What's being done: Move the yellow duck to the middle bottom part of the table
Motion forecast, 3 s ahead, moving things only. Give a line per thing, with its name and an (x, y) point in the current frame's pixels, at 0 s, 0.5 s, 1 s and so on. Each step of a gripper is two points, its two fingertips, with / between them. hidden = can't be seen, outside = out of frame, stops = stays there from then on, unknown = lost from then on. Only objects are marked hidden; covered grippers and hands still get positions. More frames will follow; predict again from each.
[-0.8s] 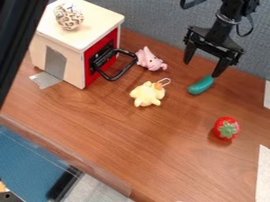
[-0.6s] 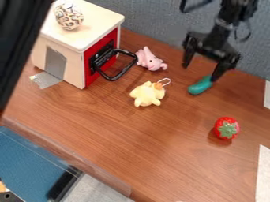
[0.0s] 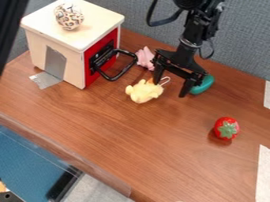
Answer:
yellow plush duck: (145, 91) (141, 90) (138, 89) (141, 90) (158, 104) (157, 121) (157, 139)
black robot gripper: (156, 84)/(181, 97) (140, 82)/(165, 96) (130, 84)/(151, 95) (135, 88)/(147, 96) (153, 98)/(162, 105) (152, 112)/(164, 121) (152, 126)/(166, 137)

